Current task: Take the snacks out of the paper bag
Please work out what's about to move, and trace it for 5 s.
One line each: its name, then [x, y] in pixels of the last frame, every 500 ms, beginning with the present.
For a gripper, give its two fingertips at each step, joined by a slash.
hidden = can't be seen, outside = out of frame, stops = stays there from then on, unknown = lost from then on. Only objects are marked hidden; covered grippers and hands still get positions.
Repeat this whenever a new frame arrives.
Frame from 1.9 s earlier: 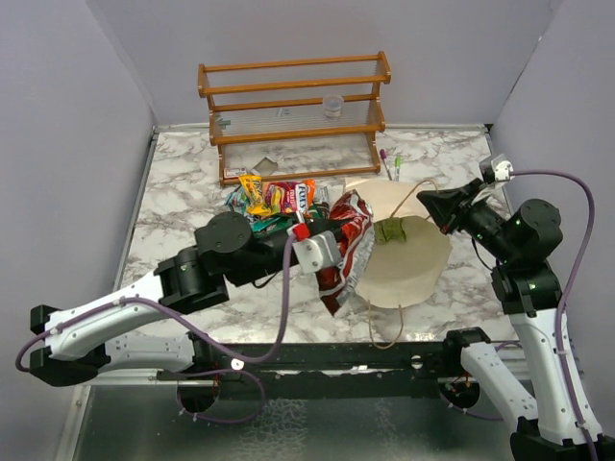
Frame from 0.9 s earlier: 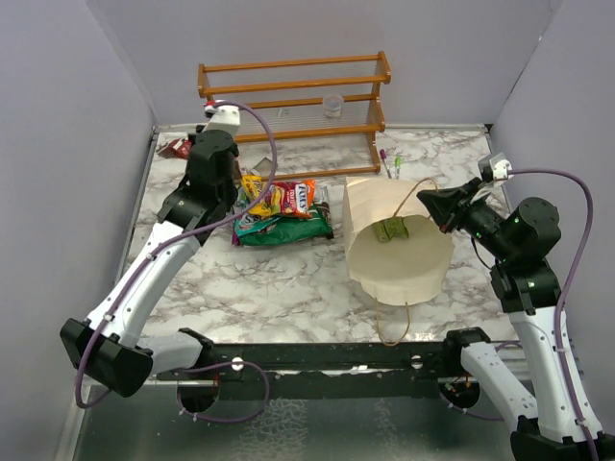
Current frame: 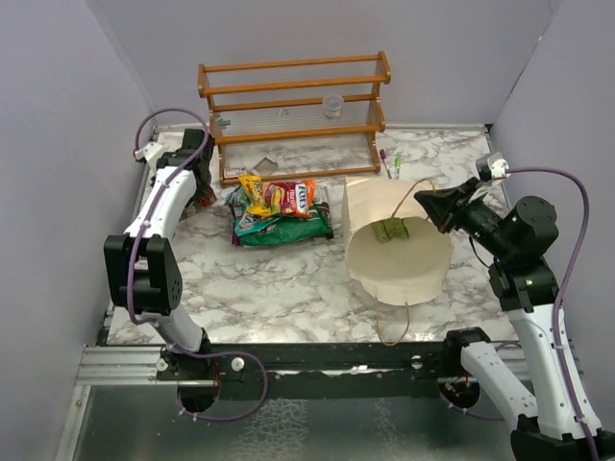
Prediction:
red chip bag: [185, 200] [190, 222] [194, 232] stops
small light green snack packet: [390, 229] [390, 229] [390, 229] [390, 230] [390, 230] [390, 231] hidden hidden [411, 231] [411, 233] [414, 238]
left gripper: [192, 186]/[198, 189] [202, 209]/[209, 212] [211, 160]/[244, 186] [331, 208]/[353, 246] [365, 250]/[372, 297] [367, 240]/[371, 286] [388, 221]/[400, 256] [402, 211]/[422, 241] [372, 205]/[410, 240] [372, 210]/[410, 239] [364, 228]/[399, 256]
right gripper: [413, 194]/[415, 197] [414, 195]/[416, 198] [414, 195]/[416, 198] [415, 195]/[417, 198] [415, 196]/[417, 199] [416, 198]/[418, 201] [415, 198]/[417, 201] [413, 198]/[415, 201] [408, 199]/[410, 202] [404, 201]/[406, 204] [403, 203]/[405, 206]

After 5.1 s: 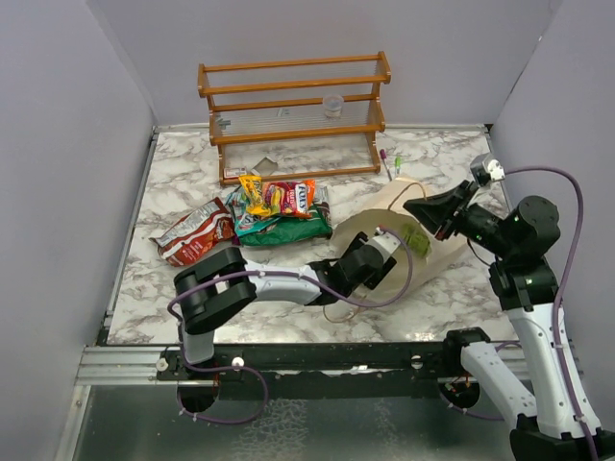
small light green snack packet: [415, 239] hidden hidden hidden hidden hidden hidden hidden hidden hidden [268, 199]
paper bag: [400, 240] [397, 245] [395, 250] [391, 257] [392, 259] [400, 265] [393, 258] [391, 257] [392, 252] [394, 244] [396, 235]
left gripper: [361, 232]/[395, 261] [379, 234]/[407, 260] [397, 235]/[419, 258] [407, 239]/[425, 258] [407, 239]/[421, 255] [411, 244]/[419, 253] [409, 239]/[415, 246] [408, 237]/[413, 242] [378, 229]/[383, 234] [327, 216]/[334, 220] [277, 203]/[285, 206]
right gripper: [403, 204]/[405, 206] [398, 215]/[400, 218] [394, 227]/[396, 230] [391, 235]/[393, 238] [391, 235]/[392, 238] [389, 236]/[391, 239] [390, 232]/[392, 235] [390, 228]/[392, 231] [393, 218]/[395, 221] [398, 206]/[400, 209] [403, 194]/[405, 197]

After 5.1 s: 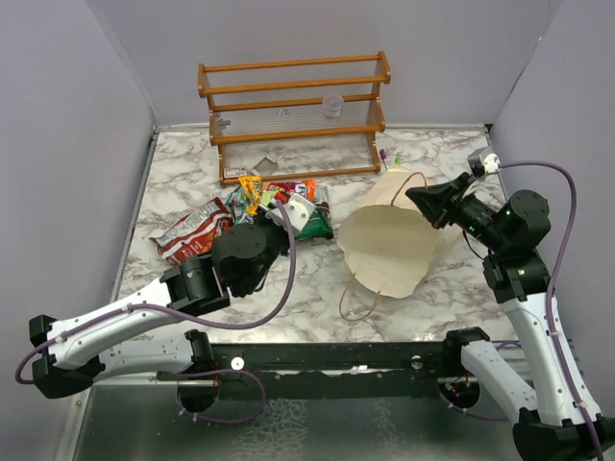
paper bag: [396, 233] [397, 233] [396, 233] [397, 234] [398, 236] [403, 221] [419, 201] [428, 199] stops
left gripper: [266, 200]/[274, 203] [237, 186]/[245, 187] [268, 183]/[276, 185] [271, 191]/[279, 193] [247, 178]/[284, 189] [235, 173]/[282, 189] [231, 173]/[279, 189] [229, 173]/[280, 189] [226, 172]/[282, 189] [184, 149]/[243, 163] [132, 122]/[192, 129]
right gripper: [405, 191]/[406, 194] [405, 192]/[406, 195] [406, 194]/[407, 197] [406, 193]/[407, 196] [406, 179]/[407, 182] [422, 156]/[424, 159] [454, 139]/[456, 142] [464, 162]/[475, 151] [466, 180]/[494, 145] [475, 176]/[518, 145] [486, 165]/[543, 143]

